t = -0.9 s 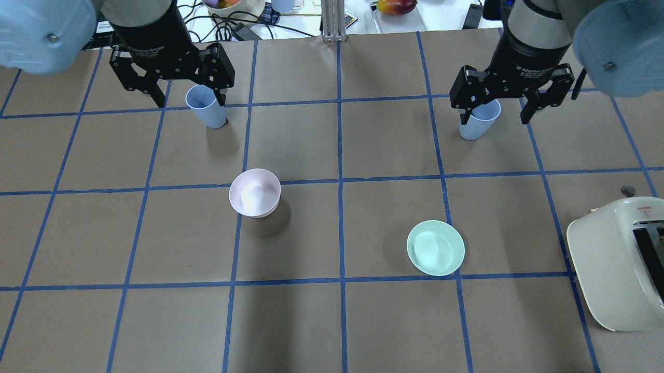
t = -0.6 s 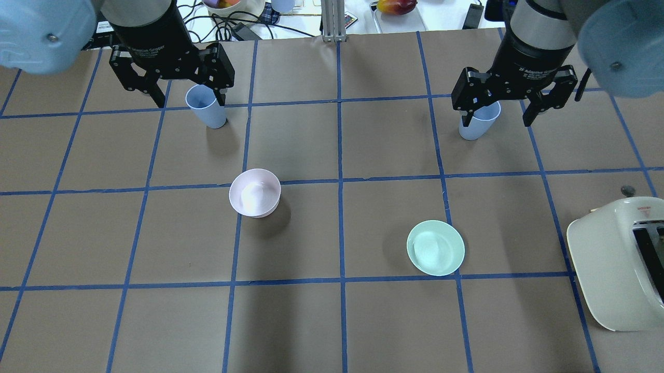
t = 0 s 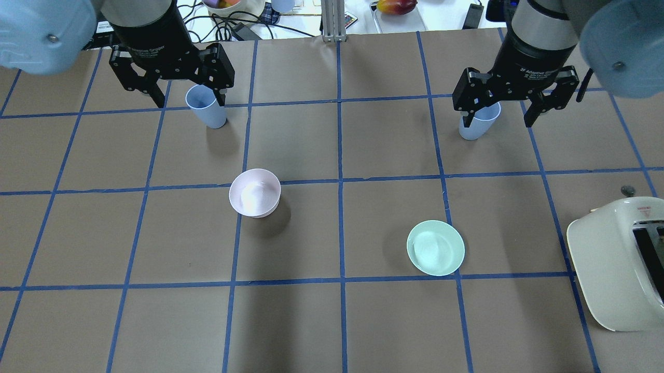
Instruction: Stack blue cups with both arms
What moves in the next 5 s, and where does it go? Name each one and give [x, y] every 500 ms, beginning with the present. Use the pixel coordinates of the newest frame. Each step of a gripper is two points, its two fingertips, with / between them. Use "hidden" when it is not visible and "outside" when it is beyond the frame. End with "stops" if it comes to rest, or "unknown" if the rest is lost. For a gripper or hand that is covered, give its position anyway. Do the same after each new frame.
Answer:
blue cup: [208, 107] [208, 107] [208, 107] [208, 107] [208, 107] [208, 107] [208, 107] [218, 105] [290, 114] [342, 138] [348, 140]
robot's left gripper: [165, 104]/[221, 102] [165, 105]/[220, 102] [166, 105]/[221, 102] [166, 96]/[220, 93] [183, 73]/[227, 70] [197, 86]/[232, 83] [210, 103]/[230, 101] [227, 99]/[229, 99] [313, 107]/[314, 106] [356, 131]/[359, 131] [337, 122]/[362, 117]
robot's right gripper: [468, 123]/[523, 123] [468, 123]/[523, 123] [469, 123]/[525, 123] [471, 123]/[527, 123] [471, 124]/[527, 124] [476, 115]/[532, 115] [499, 90]/[550, 91] [499, 89]/[542, 90] [488, 103]/[528, 105] [484, 114]/[520, 116] [495, 121]/[503, 121]

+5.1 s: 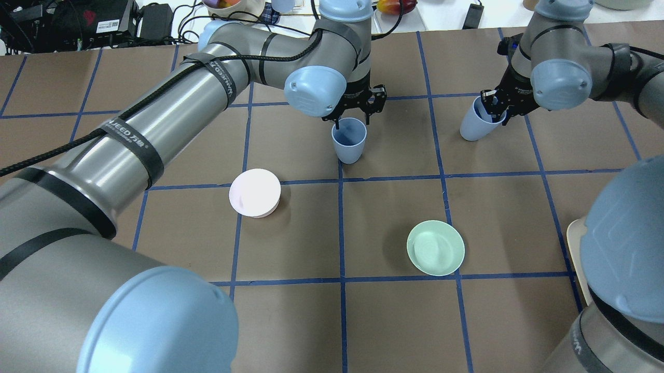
blue cup: [480, 118] [473, 106] [442, 89] [397, 104] [353, 118] [351, 122] [348, 125] stops
robot's left gripper: [322, 111]/[357, 104] [251, 91]/[298, 81] [191, 127]/[242, 122] [172, 117]/[225, 113] [169, 113]/[222, 110] stops
robot's right gripper: [499, 120]/[501, 120] [501, 103]/[504, 103] [451, 84]/[454, 85] [385, 105]/[388, 106] [371, 119]/[374, 119] [367, 122]/[369, 123] [360, 116]/[368, 118] [357, 96]/[395, 105] [420, 81]/[466, 88] [461, 102]/[512, 106] [471, 117]/[526, 120]

